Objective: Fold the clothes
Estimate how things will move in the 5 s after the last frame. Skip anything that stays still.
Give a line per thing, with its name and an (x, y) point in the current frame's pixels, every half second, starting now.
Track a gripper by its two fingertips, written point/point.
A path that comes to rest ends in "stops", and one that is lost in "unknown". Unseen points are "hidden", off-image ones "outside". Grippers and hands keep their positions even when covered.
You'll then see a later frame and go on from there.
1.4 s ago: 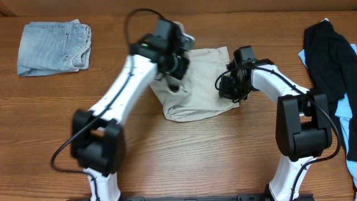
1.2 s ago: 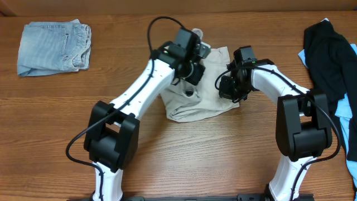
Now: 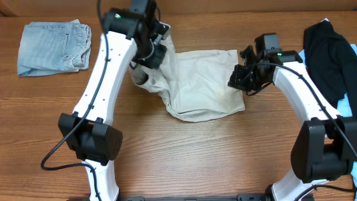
beige shorts: (190, 82) (186, 82) (182, 81) (178, 80) (179, 81) (180, 82) (190, 84) stops
robot's left gripper: (156, 62)/(156, 63) (137, 63)/(137, 63) (135, 54)/(135, 55) (140, 49)/(140, 49) (144, 53)/(145, 54) (150, 53)/(150, 53) (192, 63)/(194, 64) (190, 53)/(214, 68) (156, 25)/(185, 36) (115, 21)/(146, 26) (112, 24)/(143, 29)
robot's right gripper: (229, 85)/(230, 85) (230, 84)/(231, 84) (221, 89)/(222, 89) (220, 95)/(220, 95) (219, 92)/(219, 92) (217, 95)/(217, 95) (217, 95)/(217, 95) (217, 95)/(217, 95) (219, 89)/(230, 91) (190, 71)/(208, 69) (207, 94)/(222, 94)

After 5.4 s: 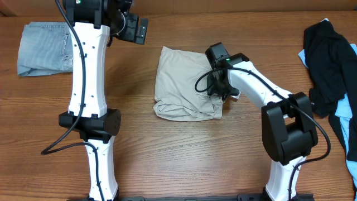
beige shorts: (190, 85) (191, 85) (192, 85) (193, 85) (190, 83) (182, 79) (175, 75) (173, 73) (172, 71) (171, 70) (168, 69)
robot's left gripper: (114, 31)/(144, 36) (121, 35)/(150, 40) (164, 54)/(189, 63) (177, 92)/(199, 104) (152, 91)/(171, 105) (151, 61)/(172, 76) (187, 77)/(206, 92) (182, 83)/(201, 98) (181, 82)/(195, 94) (183, 84)/(188, 88) (181, 84)/(186, 88)
robot's right gripper: (214, 93)/(229, 93) (215, 93)/(233, 94) (256, 51)/(281, 60) (265, 55)/(289, 66) (265, 56)/(289, 66) (264, 57)/(289, 67) (264, 58)/(289, 67) (264, 58)/(289, 68) (264, 58)/(289, 67) (264, 56)/(289, 66) (263, 55)/(289, 66)

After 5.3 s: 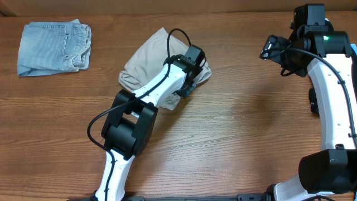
beige shorts: (164, 68) (146, 59) (126, 34) hidden (10, 28) (28, 34) (45, 41) (52, 43) stops
robot's left gripper: (175, 85)/(179, 88) (157, 58)/(161, 60) (99, 9)/(103, 11) outside/(3, 7) (1, 21)/(4, 21) (62, 33)/(80, 37) (75, 40)/(102, 41) (61, 21)/(93, 22) stops
robot's right gripper: (263, 55)/(289, 66) (263, 55)/(289, 66) (263, 55)/(289, 65) (263, 56)/(289, 65) (263, 55)/(289, 65) (263, 55)/(289, 65) (265, 56)/(295, 65) (288, 67)/(324, 77) (285, 62)/(321, 72) (259, 61)/(290, 65) (257, 104)/(284, 107)

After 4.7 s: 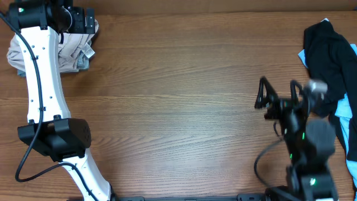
robot's left gripper: (62, 22)/(93, 23) (62, 22)/(93, 23) (62, 22)/(93, 23) (62, 22)/(93, 23) (86, 46)/(117, 50) (87, 81)/(122, 88) (95, 110)/(128, 116) (101, 115)/(132, 120) stops
robot's right gripper: (262, 80)/(291, 83) (255, 111)/(280, 113) stops

